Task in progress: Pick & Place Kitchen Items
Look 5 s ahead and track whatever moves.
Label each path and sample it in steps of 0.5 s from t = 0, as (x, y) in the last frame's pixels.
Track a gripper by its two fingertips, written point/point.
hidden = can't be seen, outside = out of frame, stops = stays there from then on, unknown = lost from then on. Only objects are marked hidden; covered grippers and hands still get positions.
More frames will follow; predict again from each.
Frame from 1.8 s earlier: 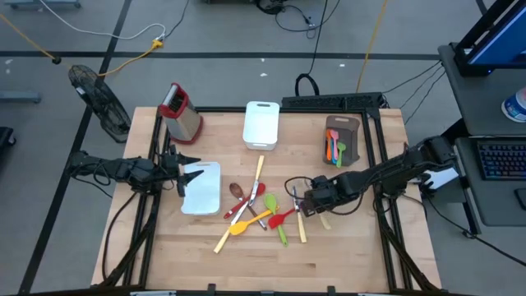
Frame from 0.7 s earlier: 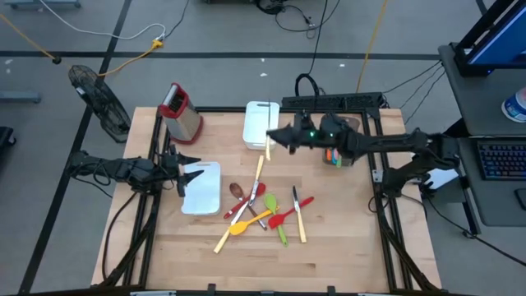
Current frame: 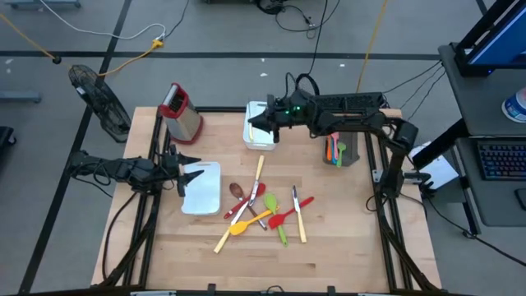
cream-handled knife: (250, 123) (256, 128) stops
robot's left gripper: (201, 160)/(204, 171) (201, 160)/(204, 171) (201, 159)/(204, 170) (201, 159)/(204, 170) (201, 159)/(204, 170) (201, 161)/(204, 170) (200, 155)/(202, 164) (204, 160)/(204, 169) (227, 156)/(231, 168) (252, 152)/(257, 164) (262, 164)/(268, 174)
robot's right gripper: (248, 123)/(248, 124) (253, 130)/(254, 132) (259, 129)/(260, 130) (261, 129)/(263, 132) (259, 126)/(262, 130) (255, 137)/(255, 137) (270, 149)/(270, 149) (289, 156)/(289, 155) (290, 167)/(290, 167) (293, 173)/(293, 173) (300, 178)/(300, 178)

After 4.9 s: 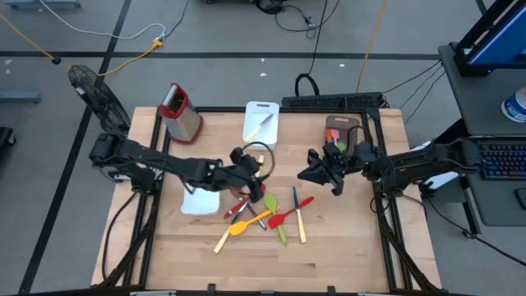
cream-handled knife: (256, 180) (256, 180) (256, 180) (256, 180) (256, 180) (256, 180) (256, 180) (256, 180) (257, 177) (260, 171) (262, 166)
robot's left gripper: (264, 163)/(270, 174) (261, 167)/(271, 173) (257, 164)/(267, 168) (256, 163)/(266, 166) (255, 168)/(265, 171) (254, 171)/(264, 174) (253, 173)/(261, 176) (256, 173)/(257, 173) (257, 172)/(258, 172) (259, 168)/(260, 168) (263, 166)/(265, 166)
robot's right gripper: (298, 177)/(298, 176) (308, 179)/(308, 179) (313, 179)/(313, 179) (313, 179)/(313, 179) (313, 179)/(313, 179) (313, 179)/(313, 179) (312, 177)/(312, 177) stops

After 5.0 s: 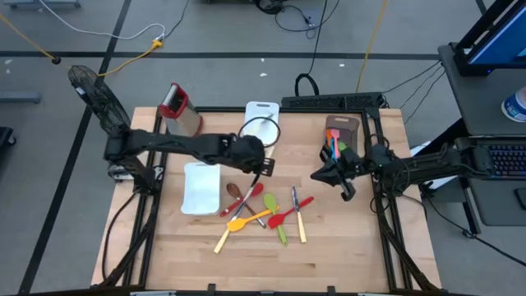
cream-handled knife: (262, 166) (263, 169) (265, 172) (265, 174) (266, 172) (262, 167) (272, 170) (279, 167) (274, 141) (267, 130) (265, 129)
robot's left gripper: (263, 166)/(265, 166) (265, 169)/(266, 170) (268, 170)/(269, 170) (269, 169)/(270, 169) (269, 167)/(271, 167) (268, 163)/(271, 163) (264, 144)/(270, 147) (241, 115)/(246, 121) (231, 117)/(236, 124) (240, 120)/(244, 128) (228, 133)/(231, 140)
robot's right gripper: (310, 176)/(310, 175) (292, 170)/(292, 166) (283, 169)/(282, 157) (272, 164)/(272, 154) (269, 161)/(269, 155) (273, 159)/(272, 157) (281, 165)/(280, 163) (287, 179)/(287, 177) (278, 148)/(279, 148) (266, 135)/(266, 137) (262, 135)/(262, 136)

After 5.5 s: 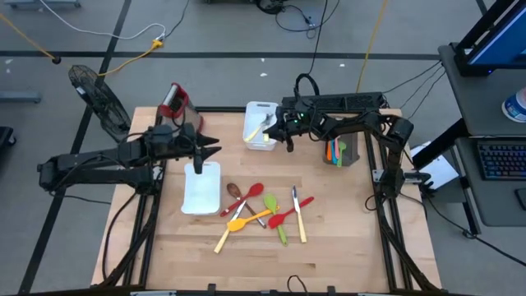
robot's left gripper: (219, 140)/(221, 147) (220, 145)/(221, 151) (220, 147)/(221, 154) (220, 149)/(221, 155) (220, 148)/(221, 155) (221, 147)/(222, 152) (222, 150)/(222, 157) (221, 160)/(220, 168) (217, 173)/(216, 180) stops
robot's right gripper: (262, 132)/(263, 134) (262, 128)/(263, 132) (260, 125)/(261, 131) (256, 135)/(258, 139) (261, 155)/(261, 157) (265, 192)/(265, 192) (265, 205)/(264, 203) (287, 225)/(288, 222) (304, 235)/(305, 231) (305, 228)/(308, 226) (300, 218)/(305, 215)

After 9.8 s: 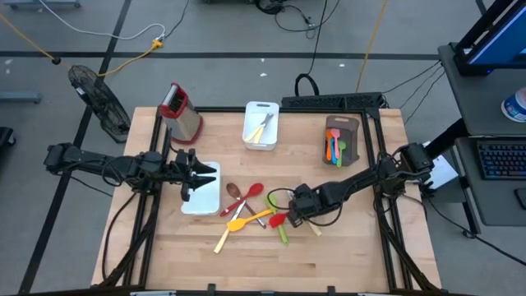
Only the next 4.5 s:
cream-handled knife: (303, 213) (301, 213) (283, 210) (274, 156) (268, 140) (263, 135) (258, 130) (260, 130) stops
robot's right gripper: (303, 212)/(304, 211) (301, 215)/(302, 214) (280, 210)/(281, 210) (266, 155)/(267, 156) (267, 129)/(268, 130) (256, 127)/(257, 129) (255, 129)/(256, 131) (258, 128)/(259, 129) stops

